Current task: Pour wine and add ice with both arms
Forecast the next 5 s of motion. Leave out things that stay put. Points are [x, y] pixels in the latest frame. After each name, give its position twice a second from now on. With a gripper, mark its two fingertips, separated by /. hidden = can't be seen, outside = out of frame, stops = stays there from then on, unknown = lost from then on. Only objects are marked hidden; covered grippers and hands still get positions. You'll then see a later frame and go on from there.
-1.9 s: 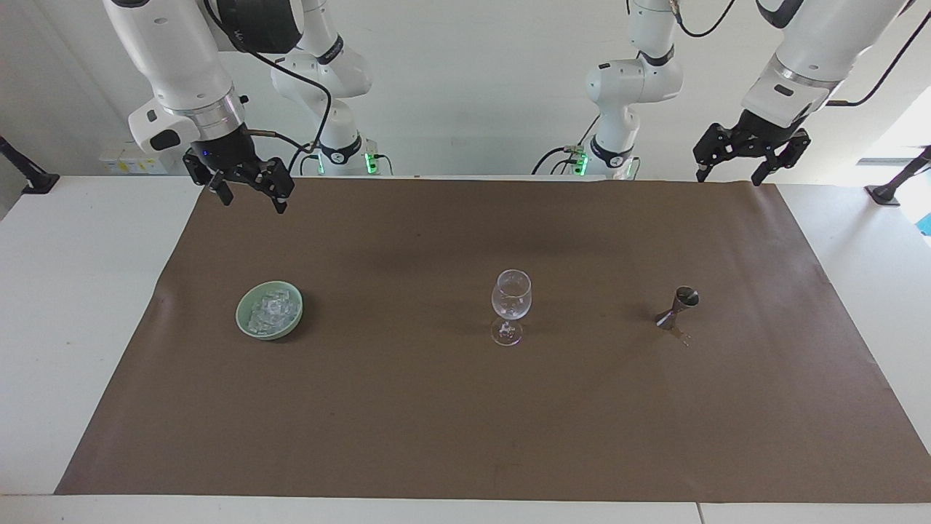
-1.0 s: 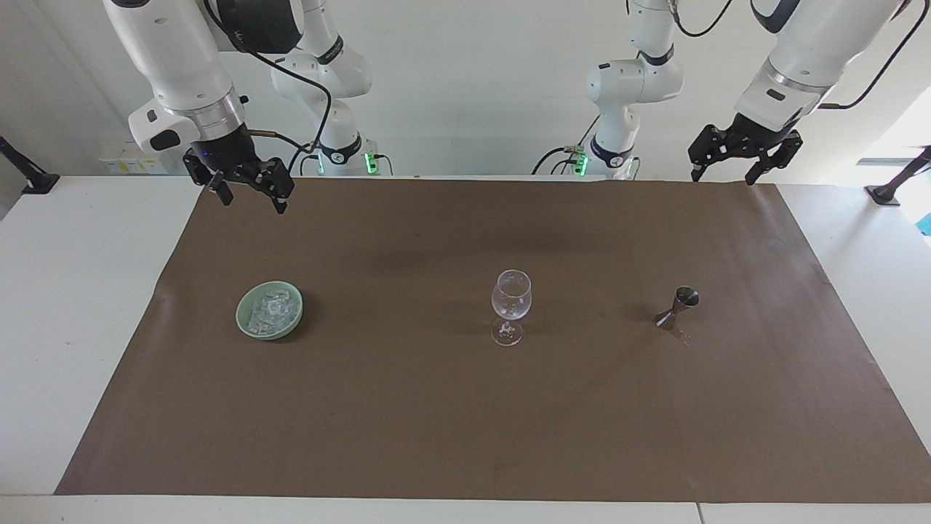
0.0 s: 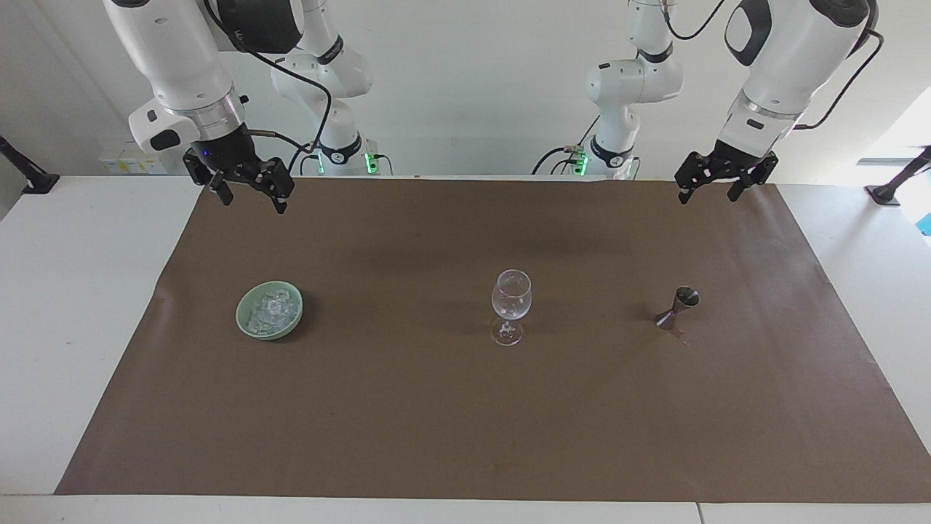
robot's left gripper: [684, 200]/[730, 197] [670, 211]/[701, 197] [699, 241]/[701, 212] [713, 270]/[695, 237] [710, 283]/[682, 253] [701, 291]/[669, 265] [694, 301]/[661, 276] [684, 310]/[649, 286] [688, 322]/[652, 299] [690, 325]/[655, 302] [683, 324]/[658, 309]

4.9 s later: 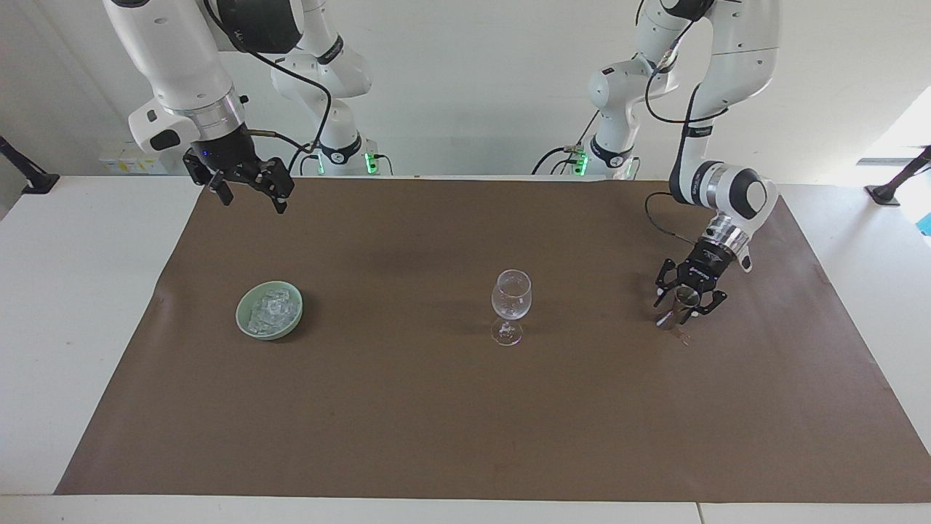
steel jigger: [676, 307] [676, 307] [676, 307] [676, 307] [676, 309] [674, 312] [642, 306] [602, 292] [575, 282] [557, 279] [546, 281]
robot's left gripper: [683, 324]/[658, 309] [679, 323]/[661, 312] [677, 323]/[666, 316] [676, 323]/[667, 317] [678, 325]/[669, 320] [665, 334]/[656, 328] [645, 322]/[635, 315] [606, 307]/[596, 301] [575, 298]/[565, 292] [552, 296]/[543, 290] [548, 298]/[540, 292]

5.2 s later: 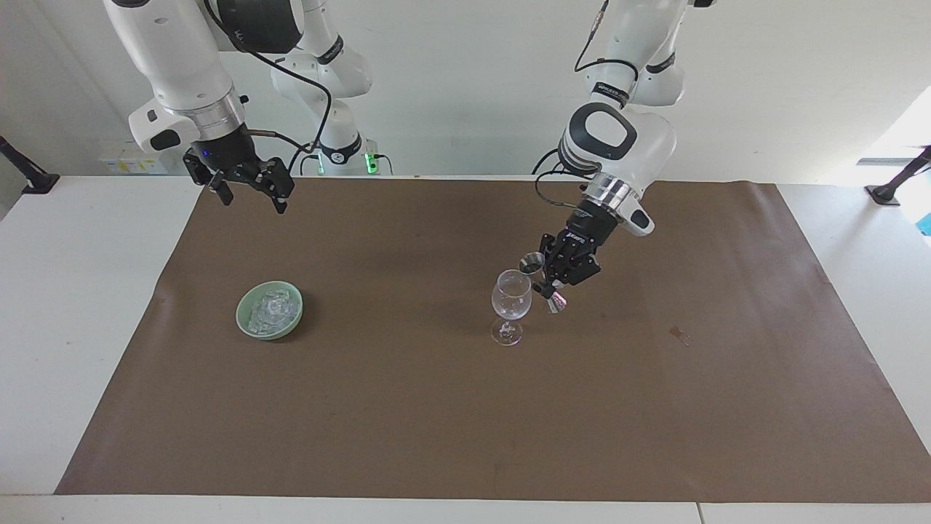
robot's left gripper: [545, 298]/[538, 293] [545, 298]/[538, 294] [538, 297]/[533, 293] [537, 299]/[532, 296] [537, 300]/[534, 298] [540, 307]/[537, 305] [541, 310]/[539, 308] stops

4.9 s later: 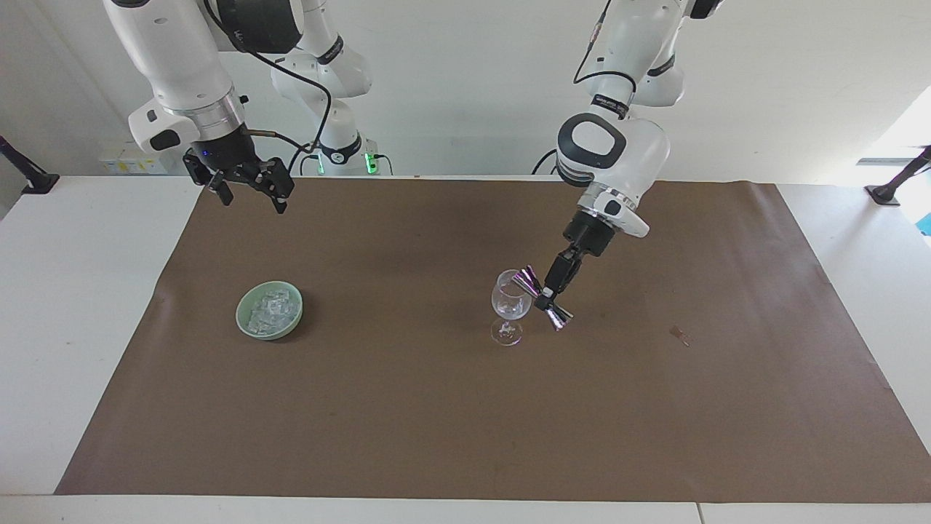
robot's right gripper: [230, 201]/[280, 209] [230, 201]/[280, 209] [233, 197]/[282, 205] [237, 196]/[287, 204] [240, 209]/[290, 215] [247, 236]/[293, 242] [235, 254]/[277, 259] [239, 270]/[281, 274] [241, 295]/[283, 297] [250, 303]/[285, 305] [266, 305]/[276, 306]

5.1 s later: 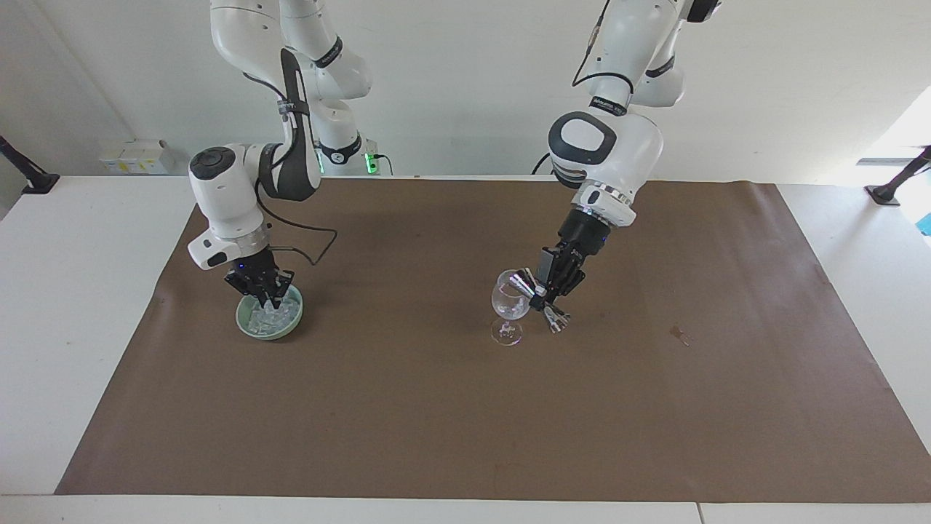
steel jigger: [540, 300] [540, 300] [548, 302] [568, 303] [596, 297] [625, 291] [636, 291] [666, 304] [676, 315] stops
clear ice cube: [271, 306] [266, 307] [252, 293] [245, 234] [255, 213] [266, 211] [296, 211] [411, 222] [463, 240] [481, 253] [510, 270]
robot's left gripper: [536, 310]/[541, 312] [536, 310]/[541, 313] [555, 315]/[556, 316] [572, 315]/[569, 313] [593, 313]/[585, 308] [627, 307]/[619, 300] [651, 307]/[642, 300] [666, 323]/[658, 316] [673, 328]/[665, 321] stops
robot's right gripper: [266, 305]/[275, 306] [257, 304]/[267, 305] [241, 264]/[252, 265] [240, 215]/[251, 216] [256, 208]/[267, 208] [264, 207]/[275, 208] [356, 213]/[364, 215] [412, 214]/[418, 215] [466, 237]/[470, 241] [491, 260]/[494, 265] [509, 263]/[513, 268]

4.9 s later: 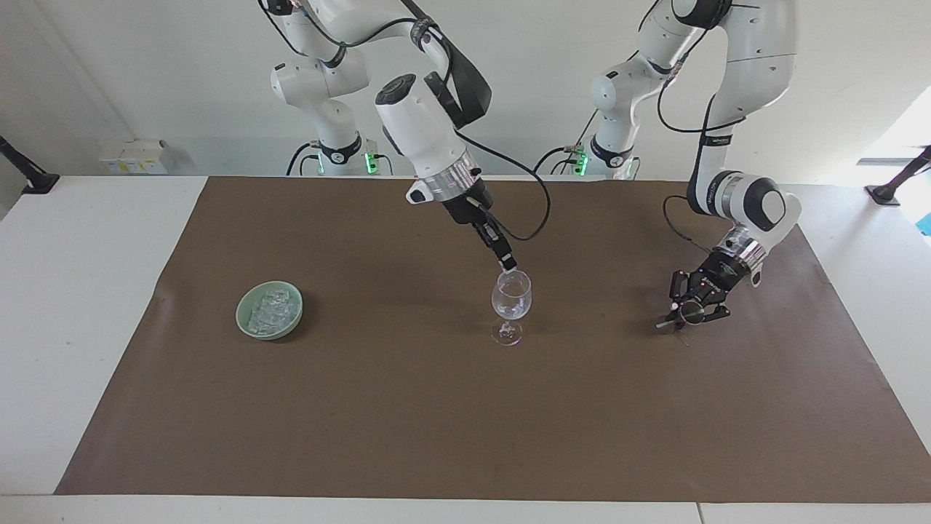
clear ice cube: [509, 268] [514, 274] [513, 276] [511, 300] [511, 309] stops
robot's left gripper: [678, 329]/[671, 323] [676, 331]/[668, 324] [675, 334]/[661, 322] [679, 336]/[658, 318] [691, 337]/[657, 308] [703, 322]/[672, 293] [738, 303]/[716, 275] [766, 293]/[752, 267] [778, 280]/[774, 257] [755, 256]/[768, 238] [735, 241]/[760, 226]
robot's right gripper: [506, 262]/[510, 267] [506, 260]/[515, 271] [490, 249]/[508, 265] [404, 207]/[432, 227] [333, 198]/[376, 211] [259, 196]/[307, 204] [213, 166]/[263, 176] [188, 159]/[239, 169] [175, 159]/[229, 168] stops

